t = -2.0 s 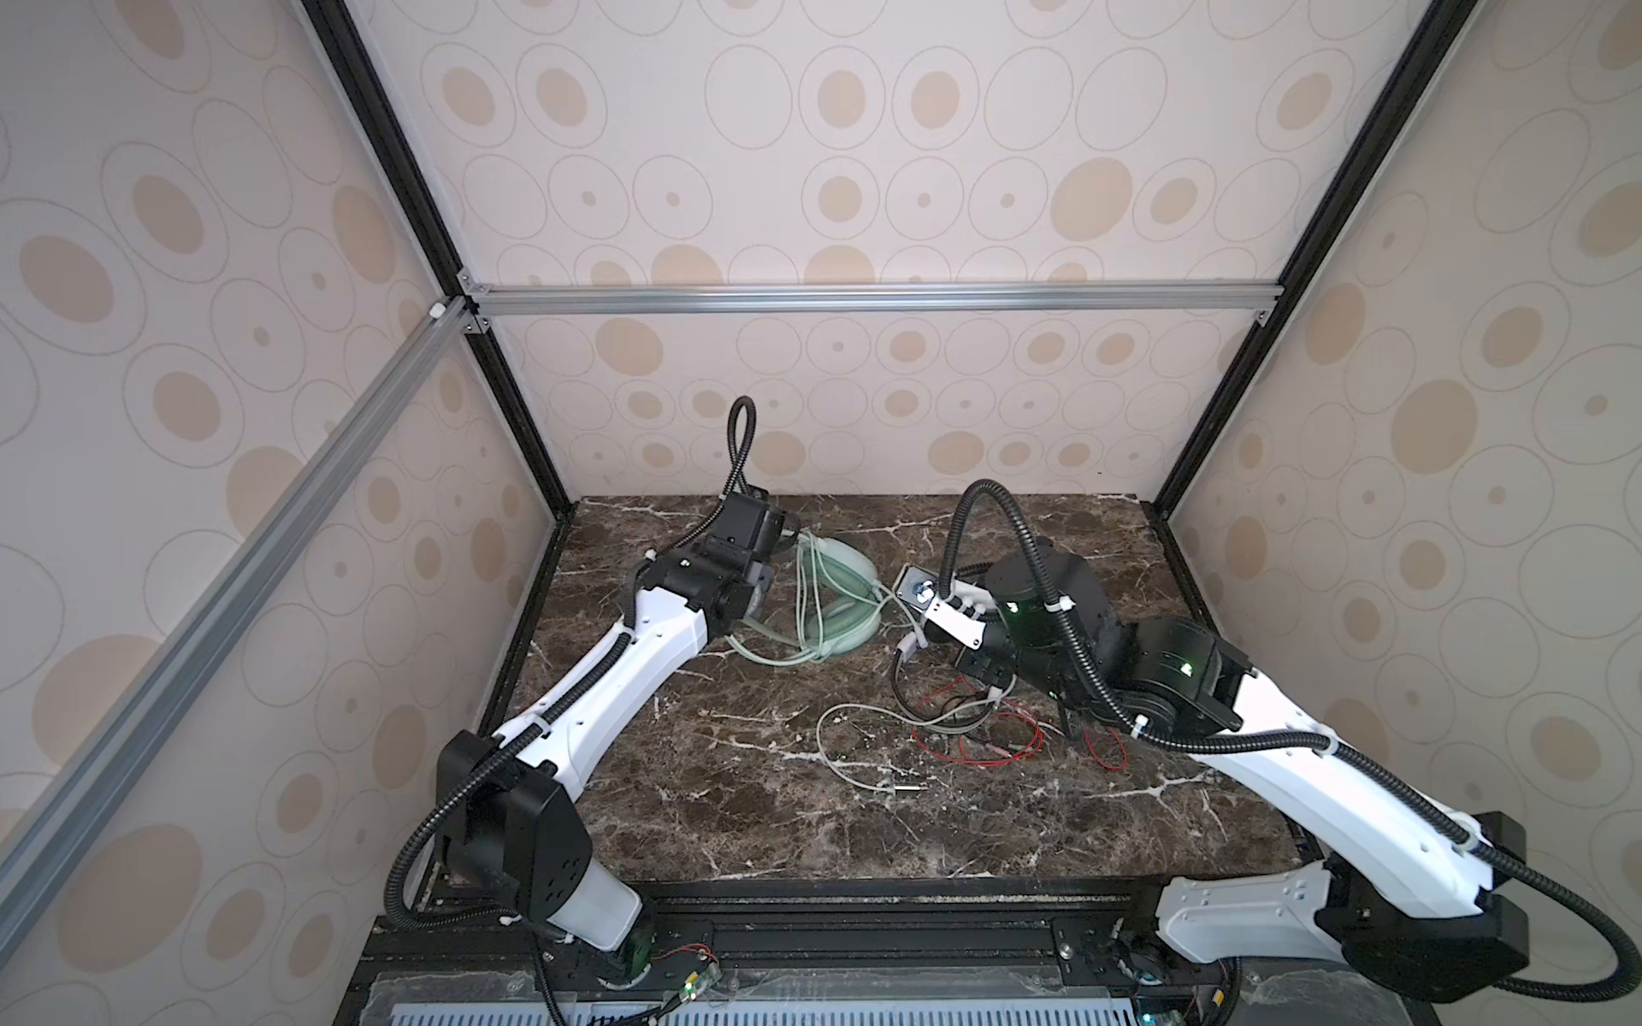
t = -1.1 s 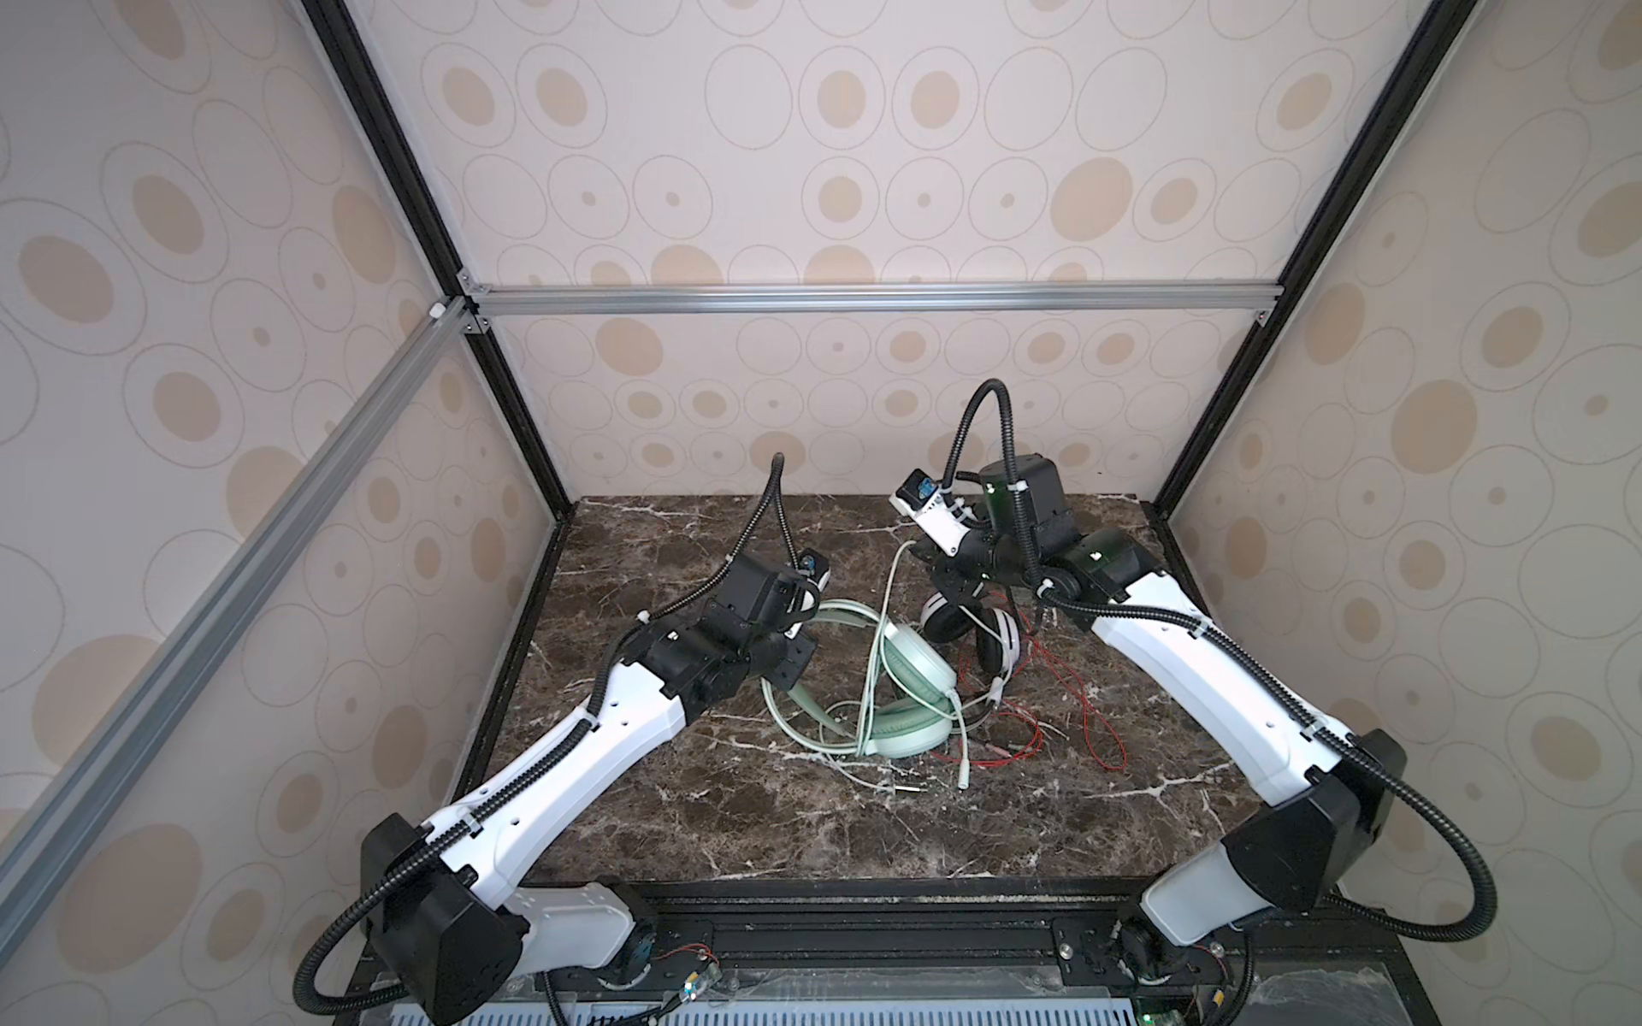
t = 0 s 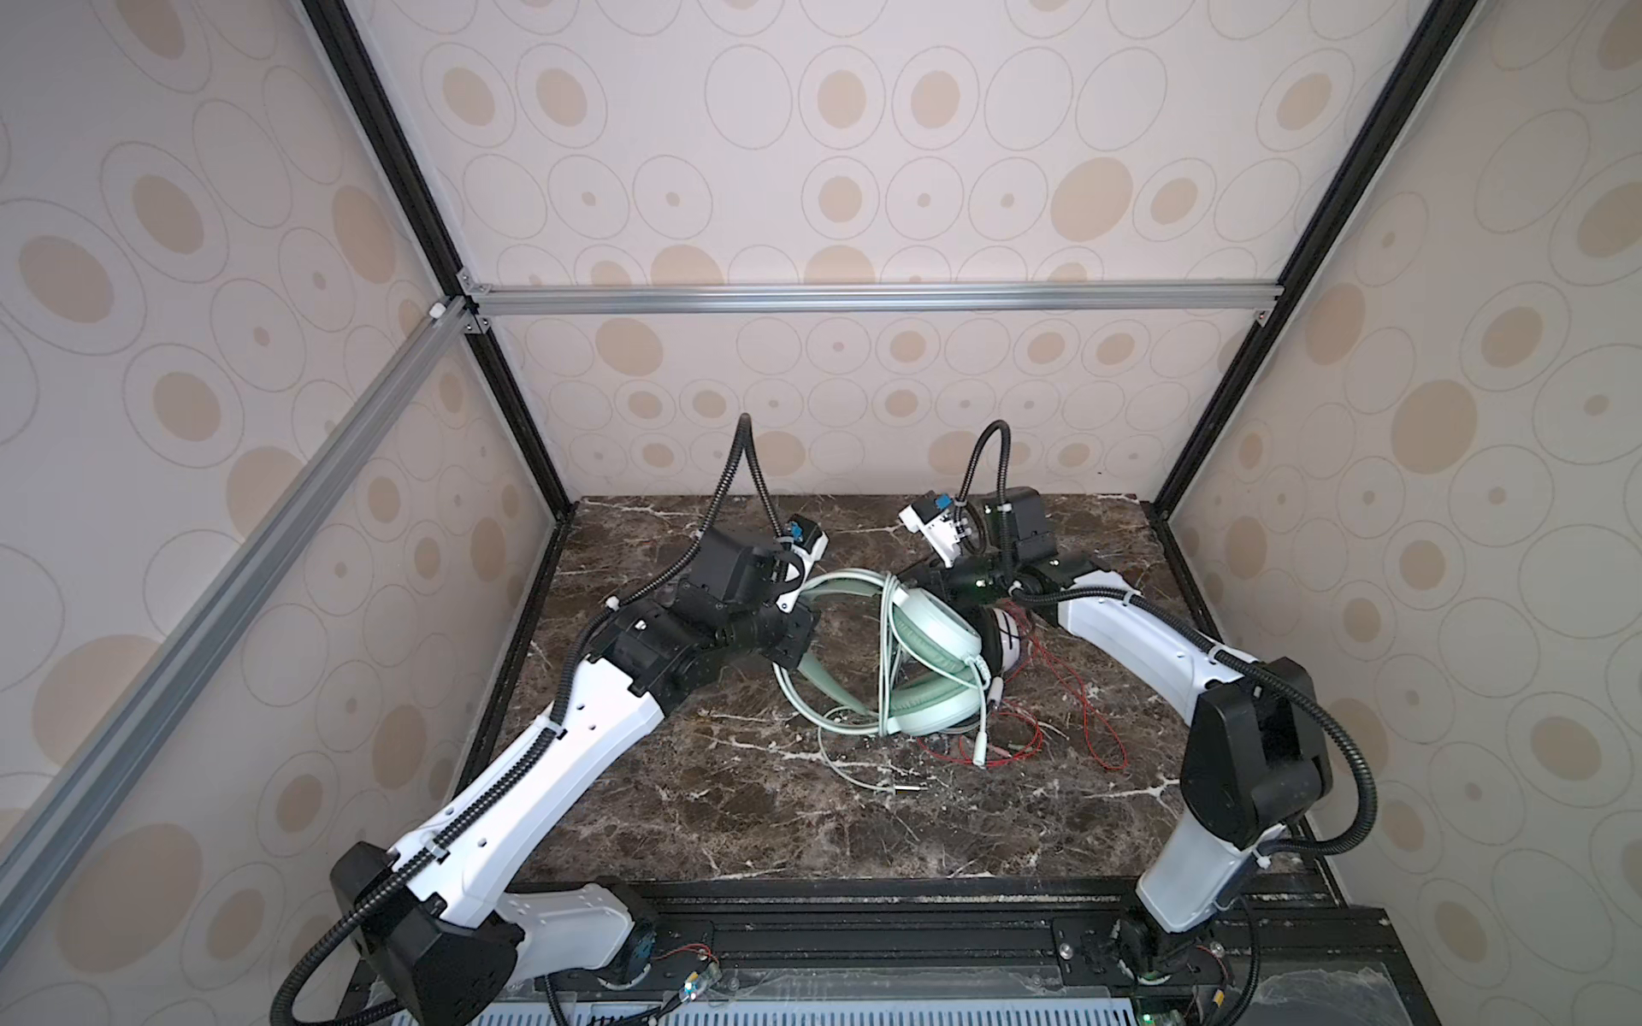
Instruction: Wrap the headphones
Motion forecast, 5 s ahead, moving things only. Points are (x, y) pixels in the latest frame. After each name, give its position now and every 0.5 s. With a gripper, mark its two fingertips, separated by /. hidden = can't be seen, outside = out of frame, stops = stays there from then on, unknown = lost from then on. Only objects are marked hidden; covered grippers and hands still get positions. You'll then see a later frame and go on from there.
mint green headphones with cable: (888, 657) (785, 536) (772, 541) (772, 539) (772, 541) (755, 511) (736, 483) (740, 507) (773, 594) (816, 641) (839, 690)
left gripper: (803, 646)/(811, 631) (698, 572)/(703, 554) (675, 587)/(677, 567) (675, 585)/(677, 564) (675, 587)/(677, 567) (669, 559)/(671, 540) (658, 535)/(661, 520) (669, 555)/(675, 542) (706, 626)/(714, 613) (749, 664)/(757, 652) (764, 703)/(774, 690)
right gripper: (898, 577)/(900, 569) (883, 616)/(890, 598) (800, 703)/(795, 687) (780, 711)/(777, 700) (777, 731)/(775, 723) (805, 748)/(802, 740) (874, 777)/(873, 769) (942, 769)/(946, 762) (974, 725)/(981, 720) (967, 672)/(975, 667) (939, 649)/(947, 643)

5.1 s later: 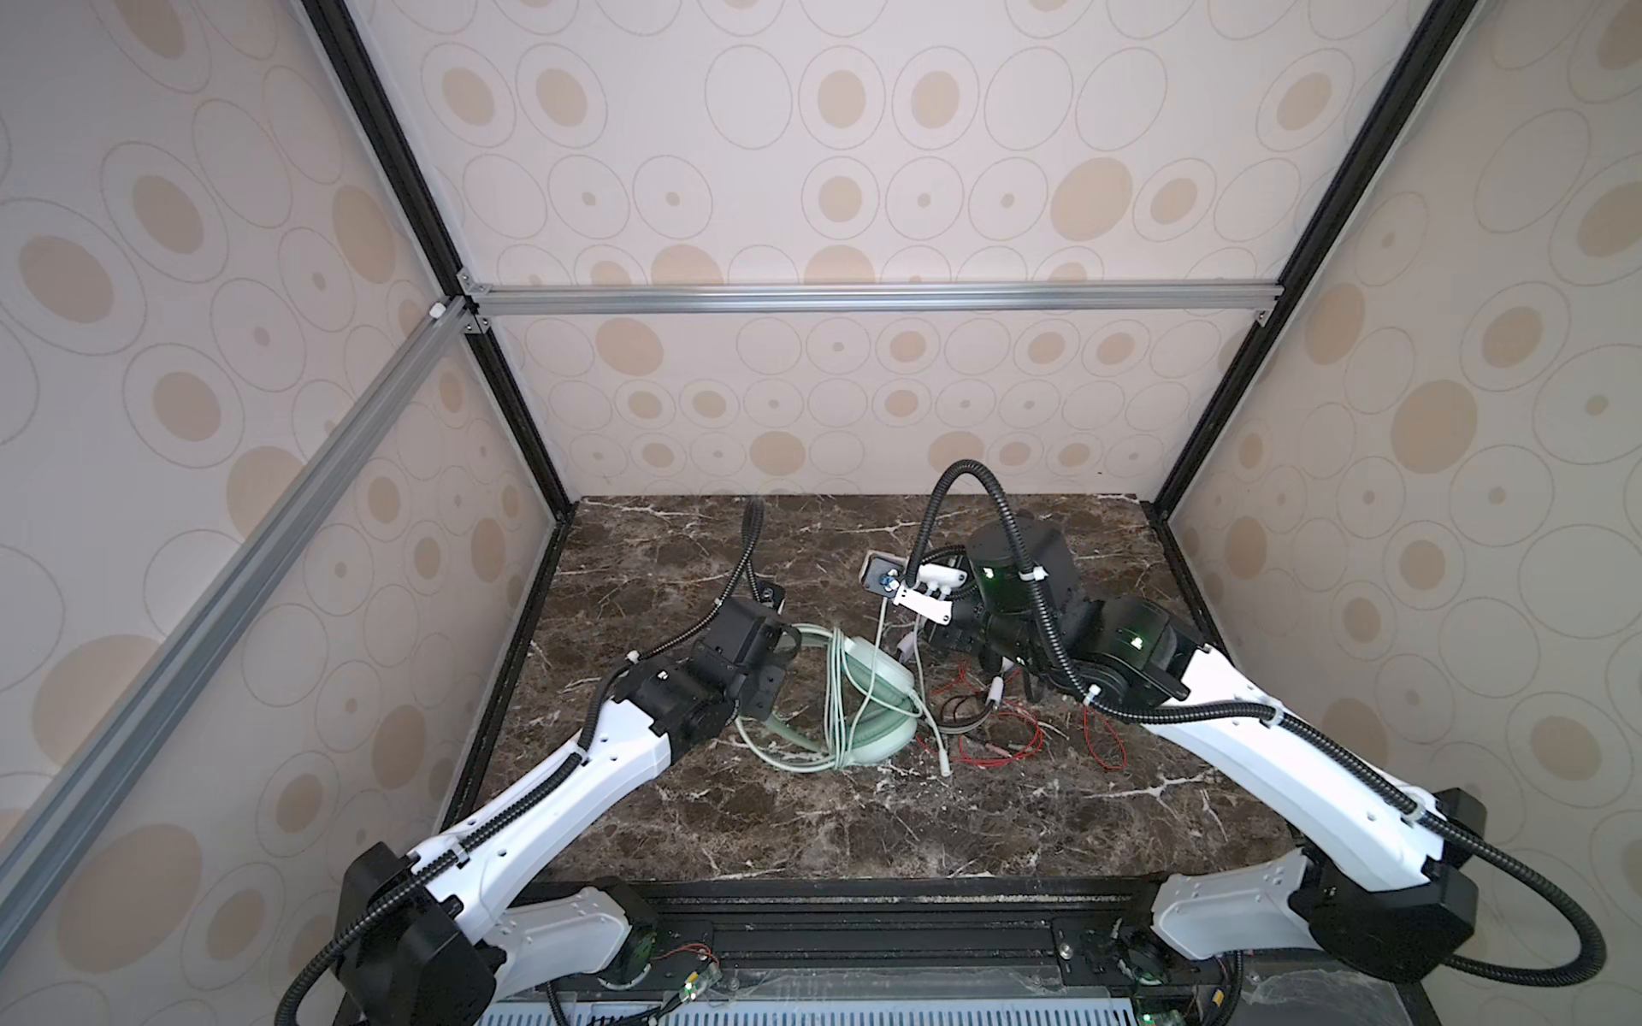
mint green headphones with cable: (844, 700) (867, 713) (862, 708) (836, 682) (813, 663) (808, 660) (835, 673) (870, 685) (888, 677) (883, 677) (893, 649)
left gripper: (767, 711)/(777, 698) (785, 718)/(795, 705) (785, 716)/(795, 703) (761, 699)/(770, 686) (739, 687)/(747, 674) (736, 686)/(743, 673) (759, 694)/(767, 681) (788, 703)/(795, 687) (803, 698)/(808, 682) (795, 700)/(800, 685) (800, 680)/(806, 664)
right gripper: (934, 644)/(942, 639) (888, 623)/(895, 618) (893, 652)/(900, 646) (916, 681)/(924, 676) (902, 696)/(910, 690) (862, 700)/(869, 695) (835, 633)/(842, 627) (836, 526)/(842, 518) (826, 541)/(829, 534) (872, 546)/(875, 539) (870, 536)/(872, 528)

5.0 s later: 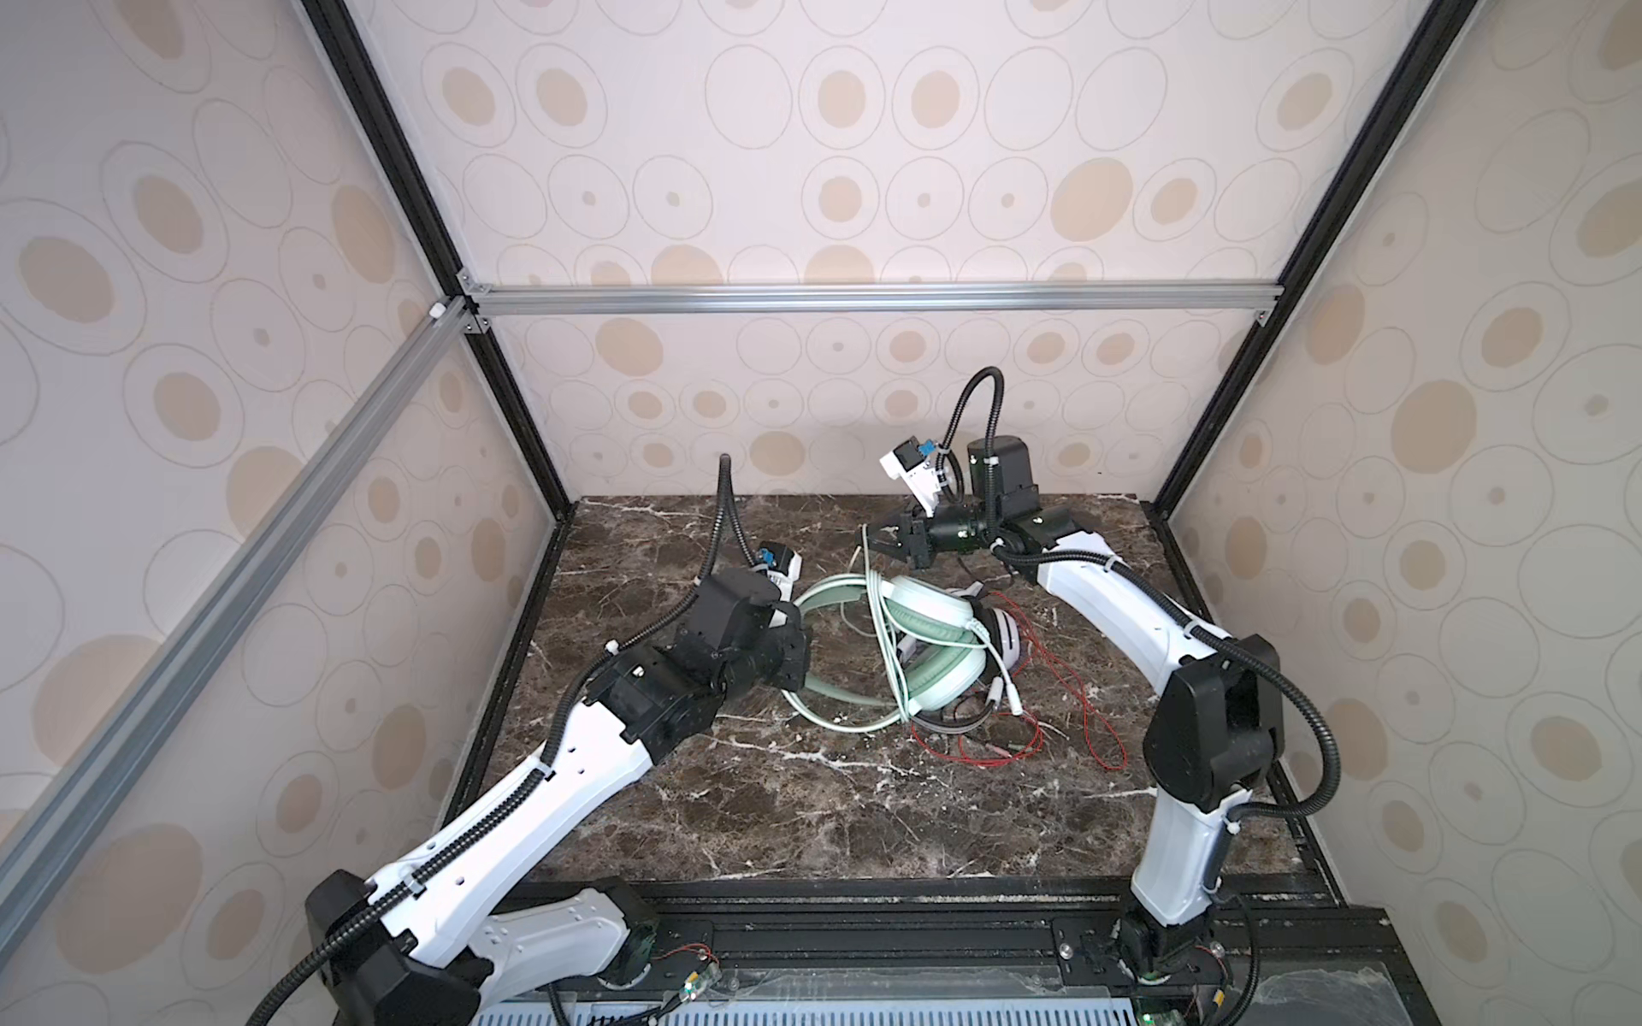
mint green headphones with cable: (893, 649) (906, 551) (911, 551) (911, 549) (911, 549) (911, 549) (910, 549) (888, 539) (826, 508) (806, 521) (788, 575)
left gripper: (800, 680)/(806, 664) (803, 580)/(808, 559) (811, 575)/(816, 554) (811, 572)/(816, 551) (811, 572)/(816, 551) (811, 572)/(816, 551) (810, 572)/(815, 551) (792, 564)/(796, 544) (742, 541)/(744, 523) (726, 557)/(729, 541) (716, 603)/(721, 590)
right gripper: (870, 536)/(872, 528) (898, 590)/(900, 580) (867, 687)/(870, 669) (865, 688)/(867, 672) (847, 691)/(850, 678) (846, 703)/(848, 693) (850, 711)/(850, 703) (858, 727)/(859, 719) (877, 759)/(880, 752) (903, 793)/(906, 785) (903, 767)/(908, 759)

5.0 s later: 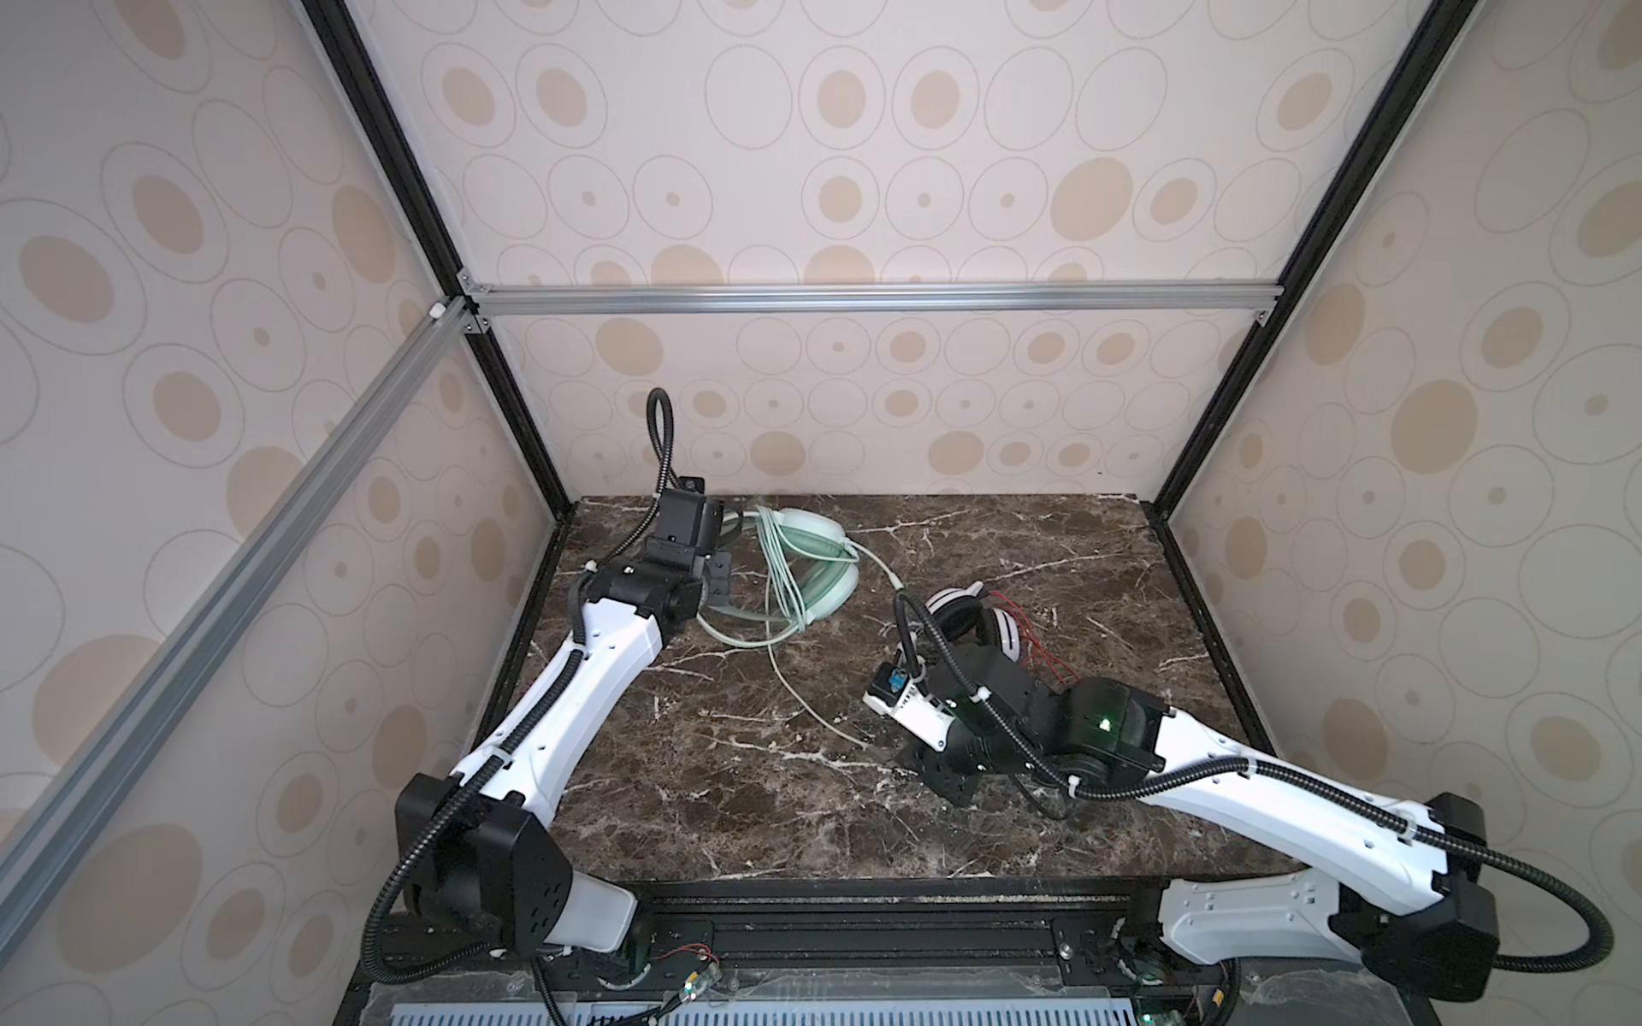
mint green headphones with cable: (788, 575) (790, 610) (797, 552) (806, 520) (817, 508) (822, 498) stops
left gripper: (716, 603)/(721, 590) (718, 639)/(723, 626) (716, 589)/(721, 573) (719, 561)/(722, 543) (729, 546)/(732, 528) (732, 536)/(734, 518) stops
right gripper: (903, 767)/(908, 759) (890, 780)/(903, 767) (862, 796)/(864, 771) (851, 751)/(846, 728) (832, 715)/(828, 692) (803, 693)/(802, 670) (793, 660)/(799, 643) stops

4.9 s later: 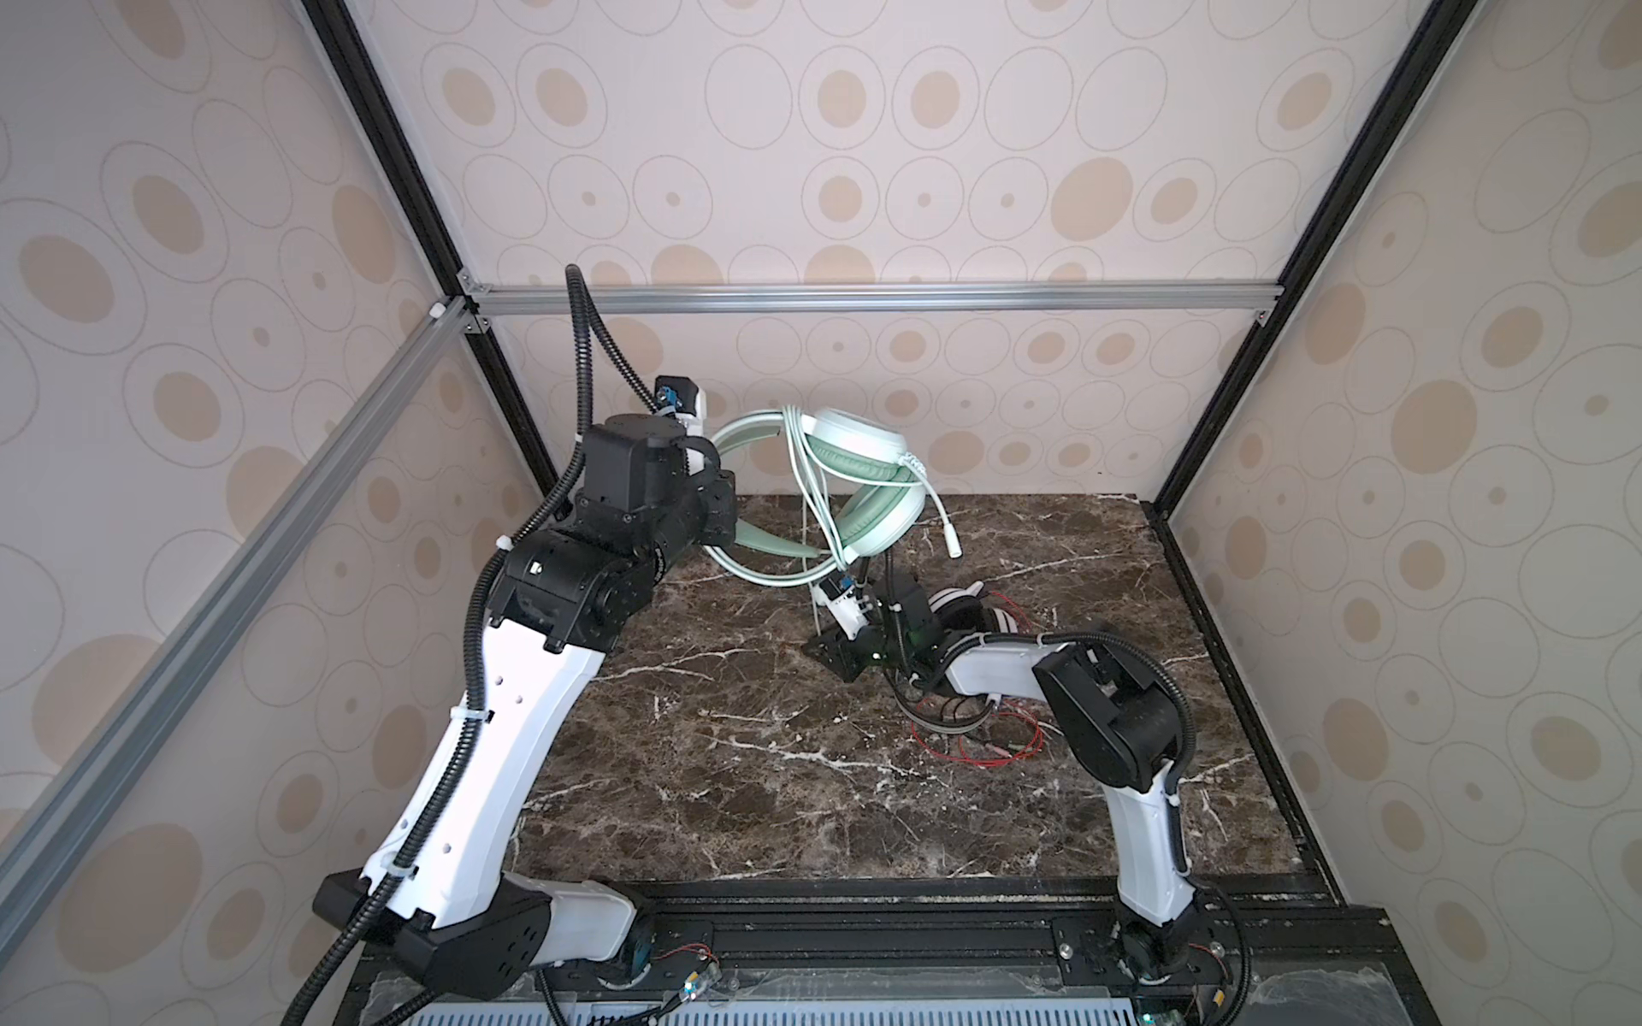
mint green headphones with cable: (821, 490) (823, 486) (803, 475) (786, 495) (816, 583) (867, 685) (897, 737) (896, 757) (900, 782) stops
left gripper: (731, 531)/(734, 513) (738, 525)/(740, 507) (720, 515)/(723, 499) (710, 534)/(714, 518) (744, 605)/(751, 592) (795, 686)/(805, 674) (819, 729)/(832, 717) (813, 746)/(827, 733) (811, 756)/(827, 743) stops
right gripper: (800, 652)/(803, 644) (822, 675)/(824, 667) (882, 711)/(884, 703) (916, 722)/(921, 715) (935, 704)/(943, 699) (928, 688)/(936, 683) (932, 685)/(940, 680) (935, 702)/(940, 694) (930, 722)/(933, 715) (925, 738)/(928, 730) (925, 736)/(928, 727)

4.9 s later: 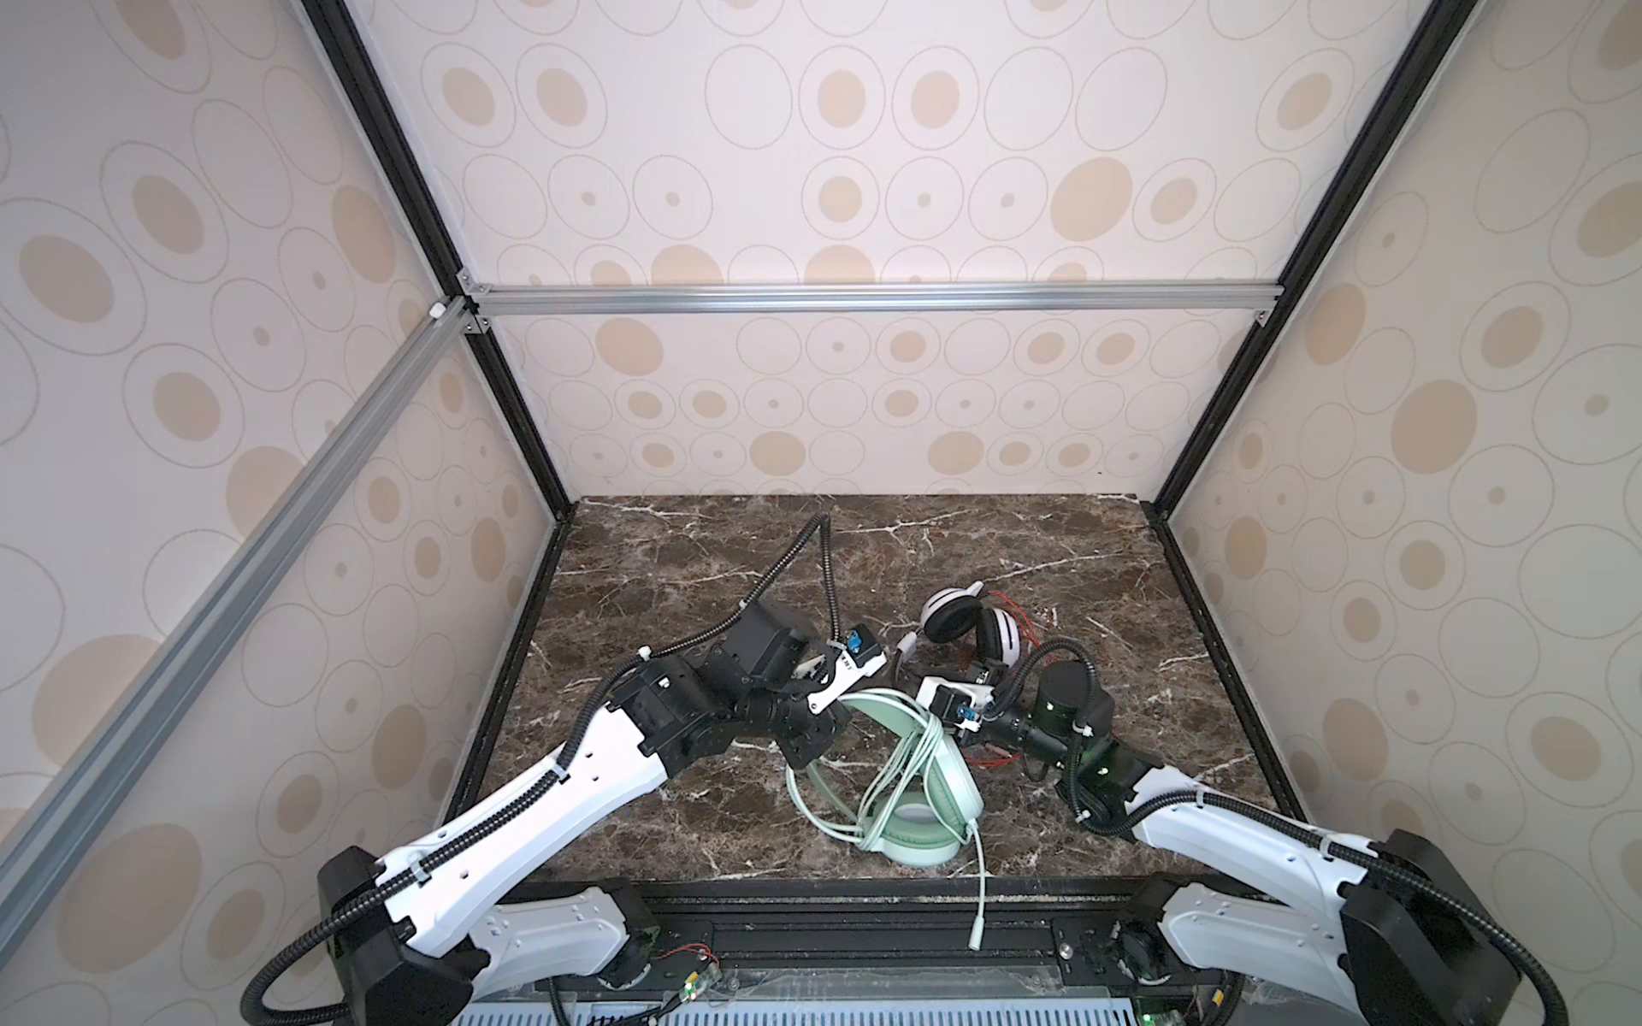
mint green headphones with cable: (893, 782) (911, 844) (913, 778) (848, 634) (770, 572) (738, 579) stops
left gripper: (803, 759)/(818, 749) (826, 780)/(842, 767) (830, 732)/(845, 721) (773, 637)/(781, 623) (710, 604)/(712, 591) (690, 614)/(690, 601) (694, 613)/(689, 594) (711, 596)/(693, 563) (711, 623)/(693, 582) (765, 666)/(757, 623) (818, 708)/(821, 664)
right gripper: (921, 734)/(924, 726) (942, 746)/(947, 734) (989, 724)/(994, 704) (1021, 753)/(1026, 728) (1020, 773)/(1025, 747) (1007, 775)/(1012, 749) (1001, 774)/(1006, 748) (1003, 773)/(1008, 747) (1013, 777)/(1019, 752) (1021, 778)/(1026, 749) (1029, 780)/(1034, 746)

